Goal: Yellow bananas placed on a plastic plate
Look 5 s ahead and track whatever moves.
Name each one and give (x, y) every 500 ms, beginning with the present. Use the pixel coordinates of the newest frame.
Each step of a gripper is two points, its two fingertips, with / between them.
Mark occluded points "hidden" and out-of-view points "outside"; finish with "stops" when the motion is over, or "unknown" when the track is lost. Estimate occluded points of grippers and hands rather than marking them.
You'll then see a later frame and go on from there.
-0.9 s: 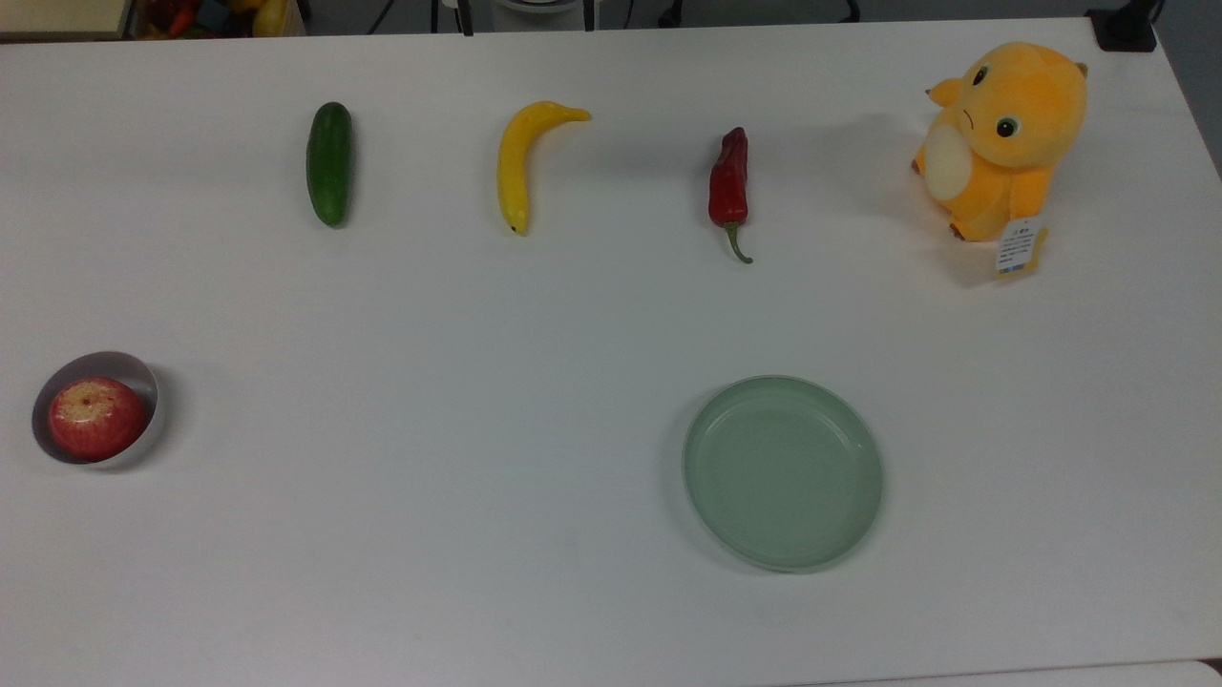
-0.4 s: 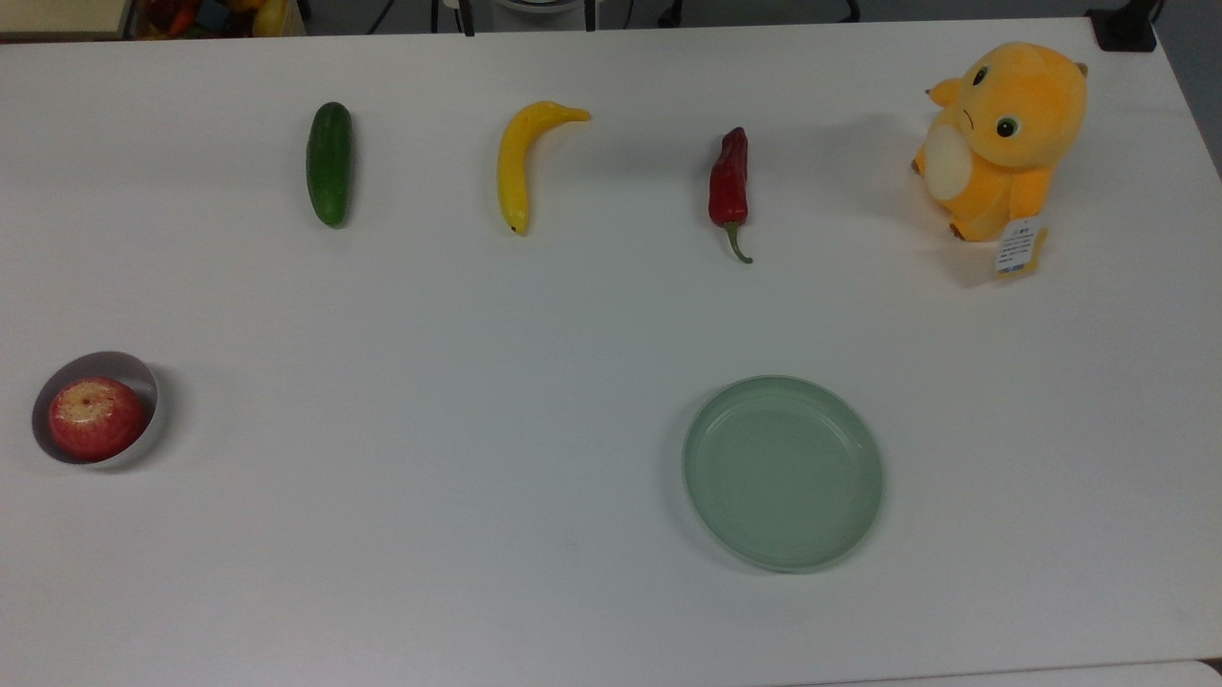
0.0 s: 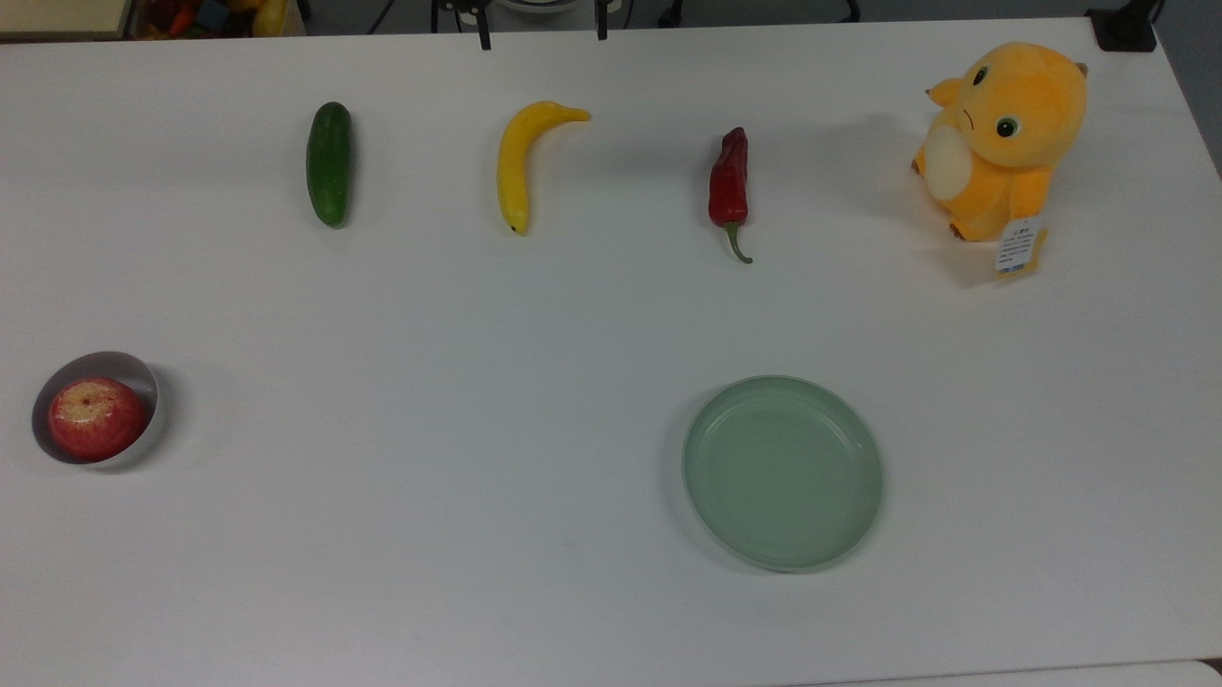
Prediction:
yellow banana: (525, 153) (525, 153) (525, 153) (525, 153) (514, 151) (504, 151) (506, 168) (560, 247) (646, 342) (721, 399) (751, 422)
black two-finger gripper: (485, 48)/(601, 38) (534, 61)/(633, 44) (485, 90)/(575, 82) (458, 125)/(543, 123) (465, 150)/(522, 150) (474, 158)/(509, 158) (475, 181)/(511, 181) (531, 251)/(567, 259) (619, 342)/(654, 352) (693, 396)/(726, 408) (723, 417)/(761, 430)

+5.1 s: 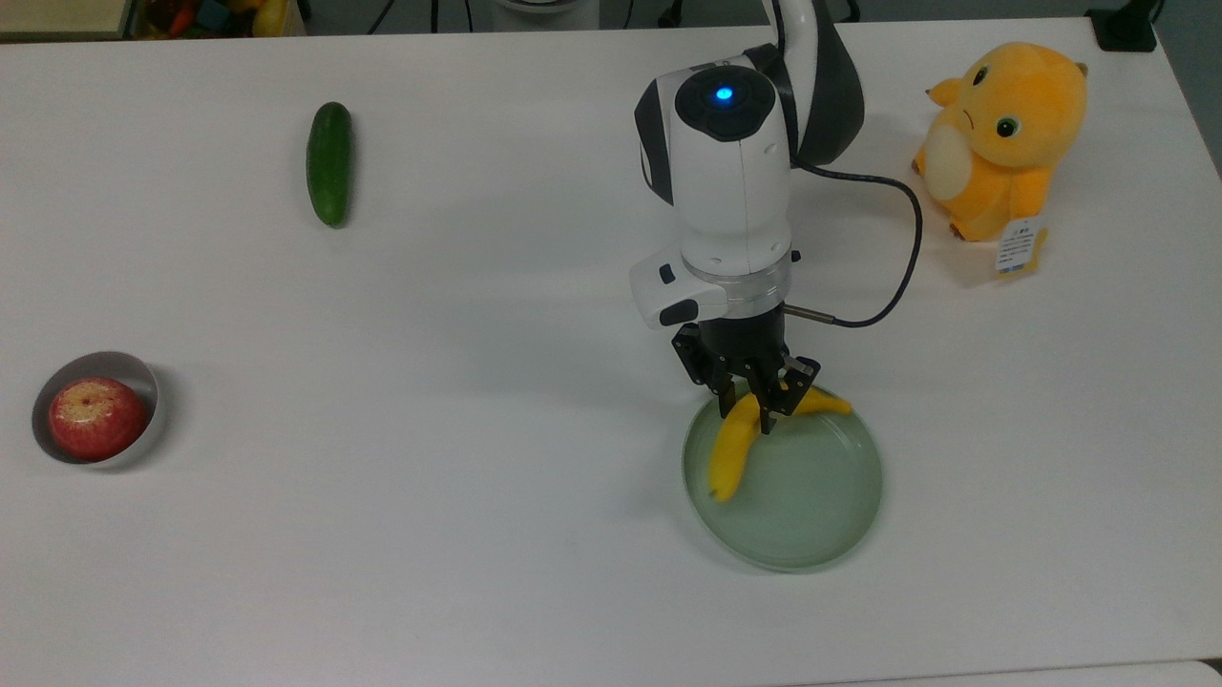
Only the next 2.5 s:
black two-finger gripper: (726, 420)/(766, 433) (711, 406)/(791, 433) (661, 332)/(755, 368) (587, 161)/(685, 204) (535, 50)/(642, 80) (507, 42)/(621, 52)

